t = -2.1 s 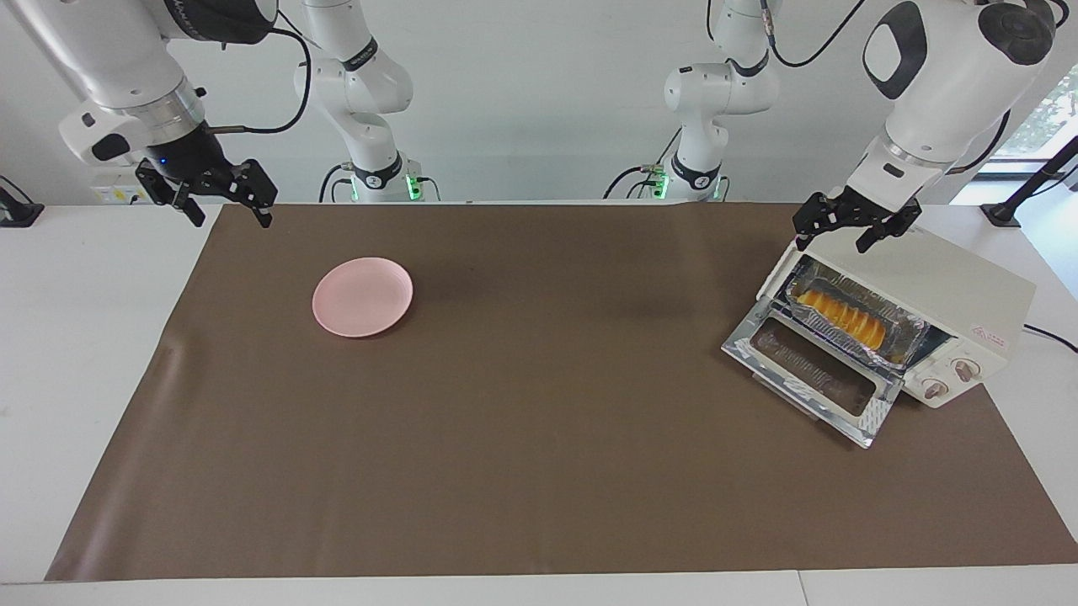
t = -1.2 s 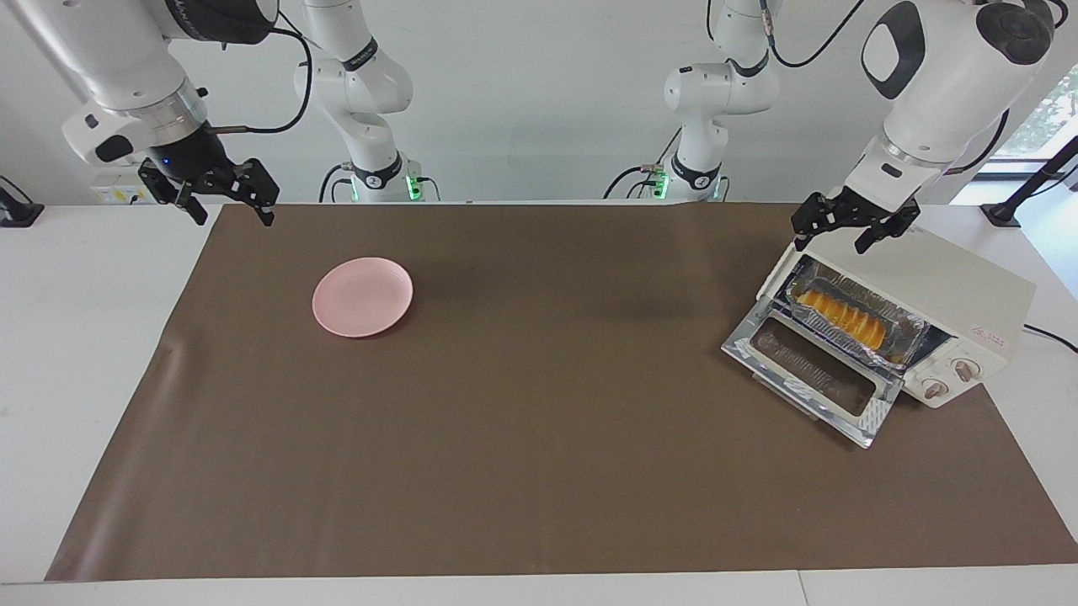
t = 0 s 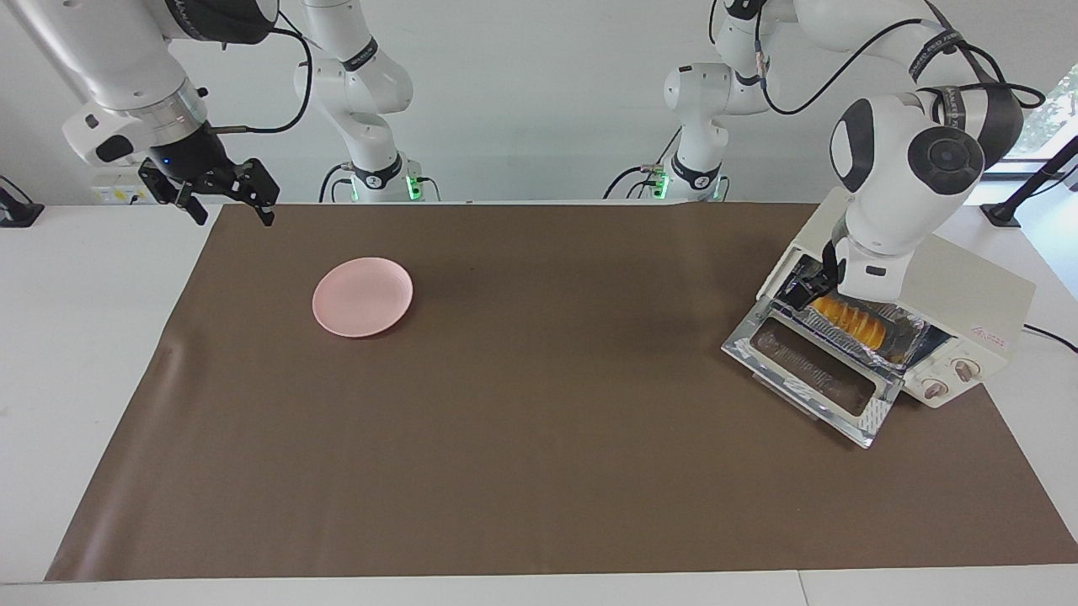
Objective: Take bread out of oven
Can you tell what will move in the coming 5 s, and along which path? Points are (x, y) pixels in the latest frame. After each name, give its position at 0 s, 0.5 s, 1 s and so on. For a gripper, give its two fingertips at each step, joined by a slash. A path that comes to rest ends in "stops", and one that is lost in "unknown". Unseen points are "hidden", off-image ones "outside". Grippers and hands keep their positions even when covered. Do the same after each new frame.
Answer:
foil tray: (849, 313) (849, 313) (849, 313) (849, 313) (849, 313) (850, 312) (850, 313) (847, 321) (827, 329) (753, 343) (702, 342)
ridged golden bread: (842, 318) (842, 318) (842, 318) (842, 318) (842, 318) (843, 317) (842, 318) (837, 327) (815, 336) (739, 345) (688, 343)
robot's left gripper: (801, 306)/(844, 279) (814, 338)/(845, 301) (814, 350)/(843, 313) (815, 353)/(844, 317) (811, 354)/(838, 322) (811, 352)/(830, 330) (814, 350)/(831, 330) (824, 341)/(824, 340) (810, 353)/(811, 352) (719, 359)/(719, 358) (664, 353)/(665, 352)

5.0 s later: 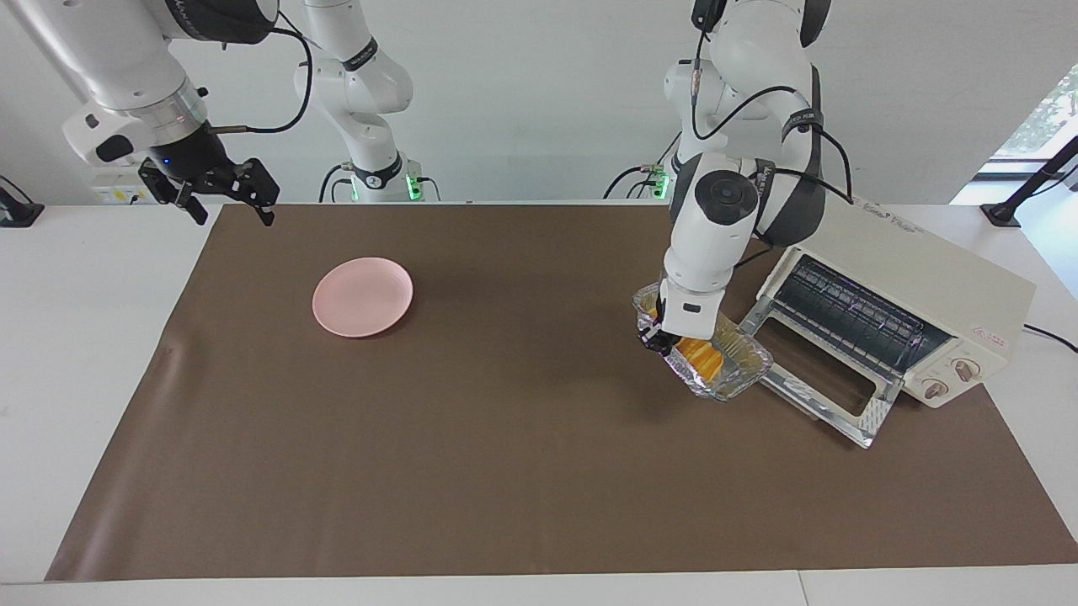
foil tray: (702, 342) (670, 338) (624, 334) (592, 323) (574, 326) (563, 324) stops
ridged golden bread: (689, 343) (652, 343) (605, 339) (575, 328) (559, 330) (548, 329) stops
robot's left gripper: (665, 353)/(665, 352) (630, 344)/(630, 344) (579, 327)/(580, 327) (556, 318)/(557, 318) (536, 322)/(537, 322) (524, 322)/(525, 322) (518, 321)/(524, 321) (504, 327)/(548, 326) (571, 330)/(624, 327) (706, 326)/(763, 324) (749, 317)/(806, 314)
robot's right gripper: (205, 220)/(267, 221) (205, 220)/(267, 221) (204, 219)/(266, 221) (203, 220)/(265, 221) (210, 221)/(271, 223) (213, 220)/(275, 220) (218, 219)/(278, 219) (223, 221)/(284, 220) (323, 246)/(382, 241) (409, 301)/(462, 292) (474, 326)/(524, 319)

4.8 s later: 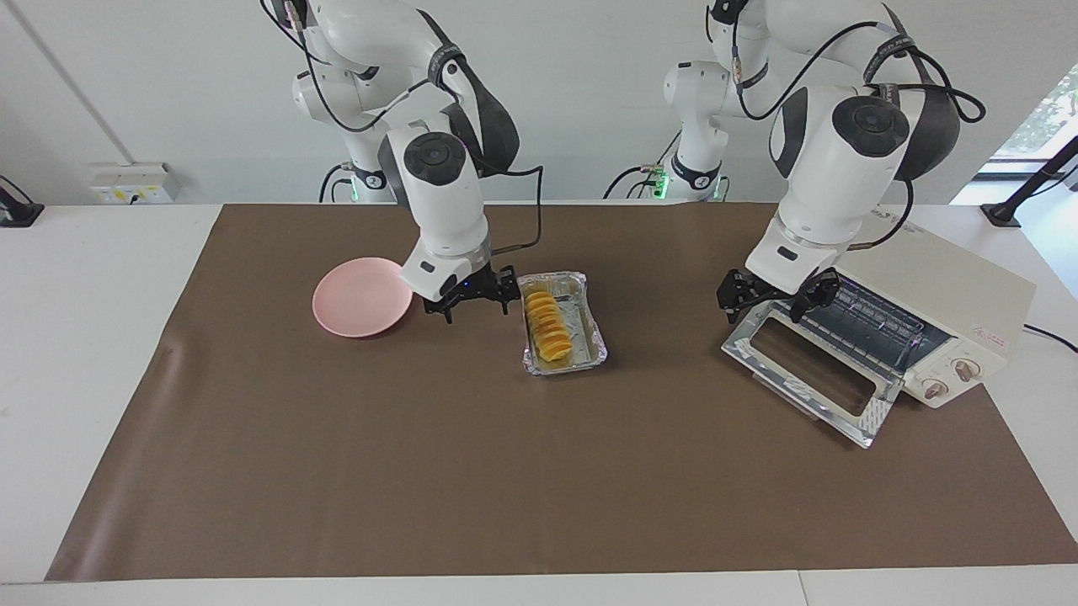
foil tray: (559, 323) (559, 323) (559, 323) (559, 323) (559, 323) (559, 323) (554, 327) (550, 332) (501, 347) (425, 366) (348, 384)
ridged golden bread: (549, 327) (549, 327) (549, 327) (549, 327) (549, 327) (549, 327) (545, 330) (540, 335) (494, 351) (422, 369) (346, 386)
robot's left gripper: (735, 319)/(793, 318) (767, 299)/(824, 297) (782, 253)/(839, 254) (778, 250)/(834, 252) (793, 251)/(848, 251) (791, 251)/(846, 251) (785, 253)/(840, 255) stops
robot's right gripper: (449, 318)/(500, 311) (493, 334)/(542, 328) (498, 332)/(545, 332) (502, 338)/(547, 339) (504, 325)/(539, 325) (503, 321)/(531, 322) (511, 324)/(523, 325) (517, 325)/(517, 325) (478, 342)/(479, 342) (362, 368)/(363, 368) (297, 382)/(298, 382)

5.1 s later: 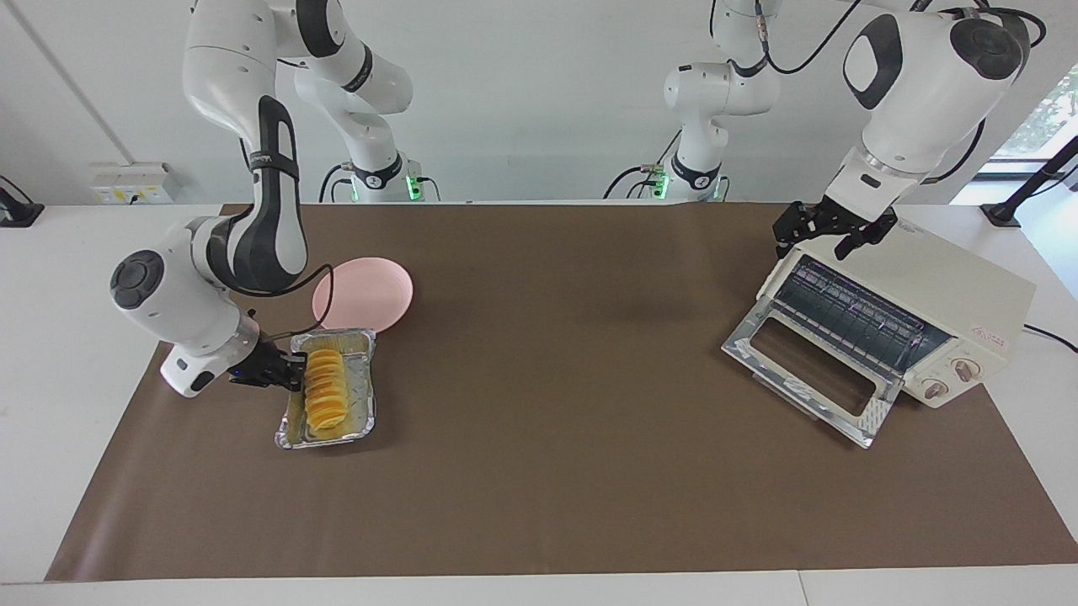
ridged golden bread: (327, 391) (337, 389) (335, 391) (335, 391) (335, 391) (336, 391) (340, 388) (337, 364) (329, 299) (336, 277) (351, 286)
robot's right gripper: (295, 386)/(296, 386) (305, 386)/(306, 385) (288, 387)/(318, 381) (307, 381)/(355, 372) (314, 389)/(362, 375) (321, 391)/(362, 377) (333, 386)/(340, 384) (334, 359)/(338, 357) (324, 286)/(327, 285) (332, 267)/(335, 266) (348, 278)/(351, 277)

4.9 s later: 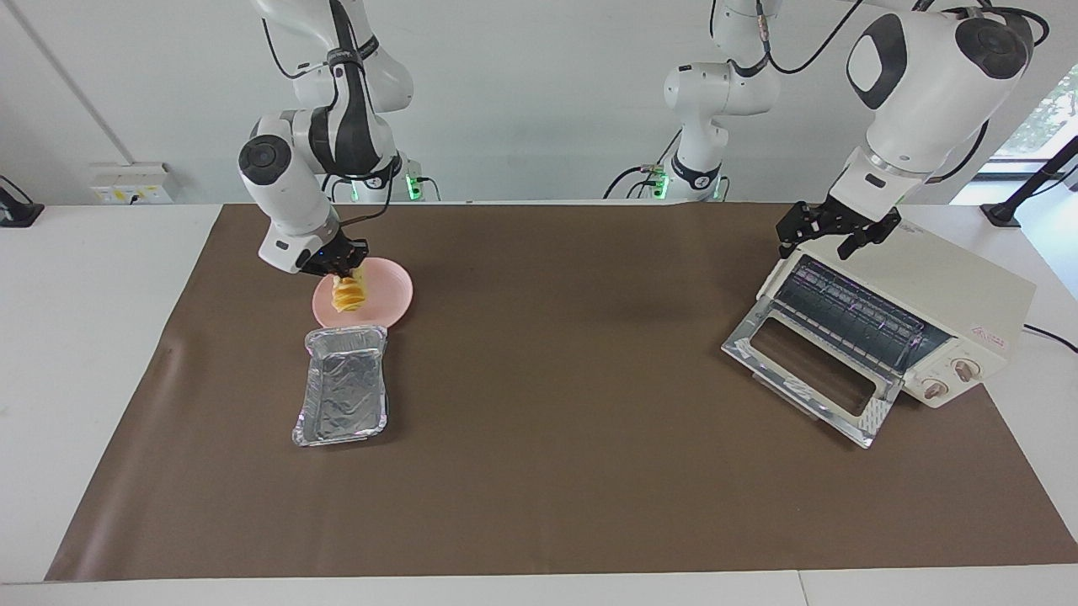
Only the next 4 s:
ridged golden bread: (349, 284) (362, 292) (369, 296) stops
robot's right gripper: (344, 277)/(348, 277) (360, 284)/(363, 283) (366, 288)/(369, 288) (359, 290)/(381, 285) (330, 276)/(379, 265) (296, 246)/(355, 235) (270, 231)/(331, 222) (256, 234)/(318, 228) (250, 233)/(312, 227)

